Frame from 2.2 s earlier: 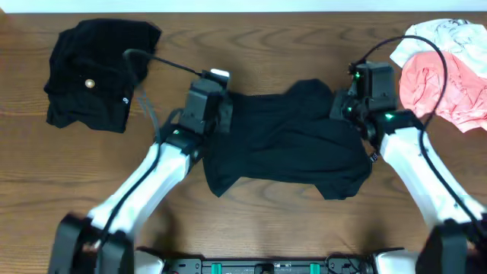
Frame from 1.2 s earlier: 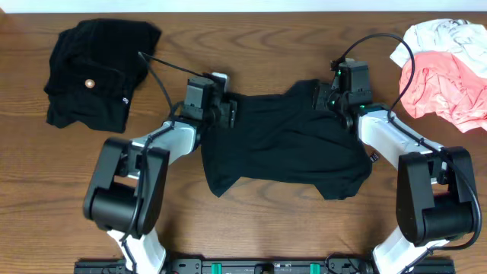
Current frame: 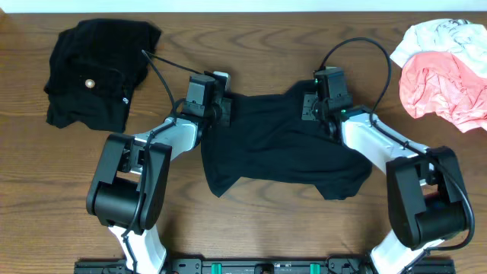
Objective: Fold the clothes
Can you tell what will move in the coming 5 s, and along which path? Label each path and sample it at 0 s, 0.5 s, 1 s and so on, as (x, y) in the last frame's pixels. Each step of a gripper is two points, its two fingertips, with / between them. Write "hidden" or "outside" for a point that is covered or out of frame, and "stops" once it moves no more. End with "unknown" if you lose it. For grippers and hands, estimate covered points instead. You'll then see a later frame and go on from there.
black T-shirt: (286, 139) (288, 137) (291, 134) (295, 133) (297, 132) (314, 130) (336, 129) (336, 129) (336, 129) (330, 128) (322, 127)
robot's left gripper: (229, 102)/(230, 102) (229, 103)/(229, 103) (227, 104)/(228, 105) (217, 101)/(218, 101) (207, 97)/(208, 97) (184, 87)/(184, 87) (216, 74)/(223, 76) (283, 70)/(290, 76) (301, 105)/(305, 110) (310, 104)/(310, 105) (285, 113)/(286, 113)
robot's right gripper: (305, 101)/(321, 102) (314, 101)/(316, 101) (332, 89)/(332, 89) (343, 91)/(343, 91) (350, 87)/(350, 87) (379, 79)/(385, 81) (380, 84)/(385, 85) (382, 100)/(382, 100) (391, 97)/(391, 97) (389, 106)/(389, 106) (389, 106)/(389, 106)

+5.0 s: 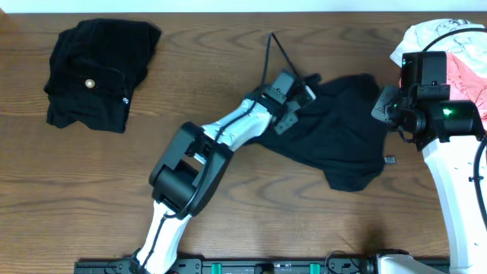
black T-shirt: (325, 128) (282, 120) (272, 118) (272, 118) (272, 118) (272, 121) (268, 122) (270, 125) (274, 127) stops
robot's left gripper: (288, 113)/(289, 113) (237, 109)/(238, 109) (234, 111)/(235, 111) (234, 111)/(235, 111) (235, 109)/(235, 110) (235, 109)/(235, 109) (227, 108)/(227, 108) (228, 83)/(228, 83) (264, 75)/(265, 76) (273, 79)/(273, 79) (268, 86)/(268, 86)
robot's right gripper: (389, 106)/(389, 106) (391, 105)/(391, 105) (362, 132)/(362, 132) (328, 153)/(328, 153) (322, 154)/(322, 154) (328, 167)/(328, 167) (351, 168)/(351, 168) (362, 170)/(362, 170) (363, 167)/(363, 167) (361, 167)/(361, 167) (351, 153)/(351, 153)

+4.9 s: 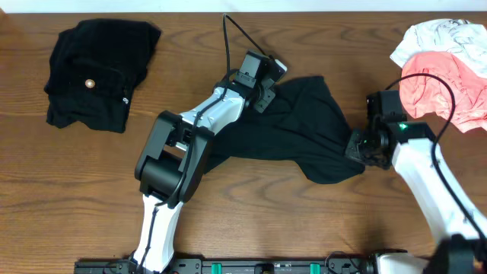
robot's left gripper: (268, 88)/(269, 88) (262, 83)/(263, 83) (262, 82)/(263, 83) (263, 82)/(263, 82) (255, 80)/(256, 81) (234, 76)/(235, 76) (218, 75)/(218, 75) (208, 76)/(209, 76) (197, 52)/(197, 52) (202, 98)/(203, 98) (207, 115)/(207, 115)
robot's right gripper: (355, 152)/(355, 152) (337, 155)/(337, 155) (329, 166)/(329, 166) (326, 167)/(326, 167) (327, 175)/(327, 175) (335, 181)/(335, 181) (342, 184)/(342, 184) (344, 185)/(344, 185) (342, 137)/(342, 137) (316, 106)/(316, 106) (285, 106)/(303, 103)

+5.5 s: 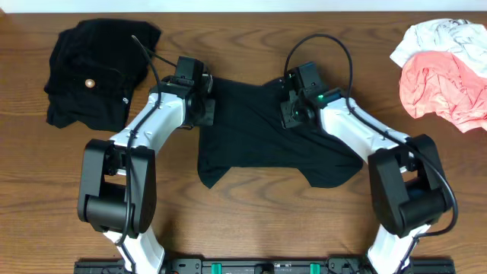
black T-shirt: (271, 130) (272, 130) (273, 130) (274, 129) (274, 129) (274, 129) (274, 129) (280, 126) (287, 121) stops
robot's left gripper: (207, 114)/(208, 114) (208, 114)/(208, 114) (208, 116)/(208, 116) (207, 124)/(208, 124) (206, 125)/(206, 125) (203, 103)/(204, 103) (219, 126)/(220, 126) stops
robot's right gripper: (283, 115)/(300, 111) (295, 111)/(295, 111) (308, 92)/(308, 92) (331, 90)/(331, 90) (331, 91)/(331, 91) (331, 91)/(331, 91) (330, 90)/(330, 90) (350, 75)/(350, 75) (361, 53)/(370, 54) (366, 69)/(407, 74) (350, 126)/(350, 126)

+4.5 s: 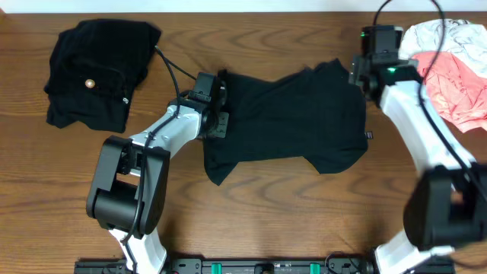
robot's right gripper: (366, 69)/(407, 74) (350, 126)/(350, 126) (324, 168)/(340, 170) (313, 169)/(334, 169) (319, 163)/(337, 163) (315, 170)/(335, 169) (343, 174)/(343, 174) (358, 155)/(361, 154) (322, 151)/(334, 148) (296, 160)/(304, 156) (290, 160)/(300, 155)

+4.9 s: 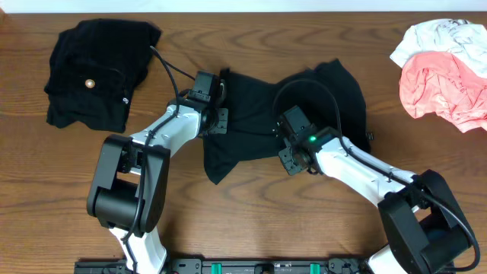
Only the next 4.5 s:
black T-shirt: (289, 119) (289, 119) (290, 121) (293, 124) (293, 132) (291, 139) (290, 138) (283, 138) (269, 138) (269, 138)
robot's left gripper: (220, 121)/(220, 121) (220, 121)/(220, 121) (220, 121)/(220, 121) (220, 121)/(220, 121) (220, 121)/(220, 121) (220, 121)/(220, 121) (220, 120)/(220, 120) (207, 125)/(208, 125) (192, 130)/(192, 130) (192, 129)/(192, 129)
robot's right gripper: (290, 160)/(300, 155) (286, 157)/(298, 151) (294, 156)/(294, 156) (304, 155)/(304, 155) (297, 166)/(303, 163) (317, 135)/(327, 132) (347, 134)/(347, 134) (357, 145)/(357, 145) (358, 134)/(358, 134) (332, 125)/(332, 125)

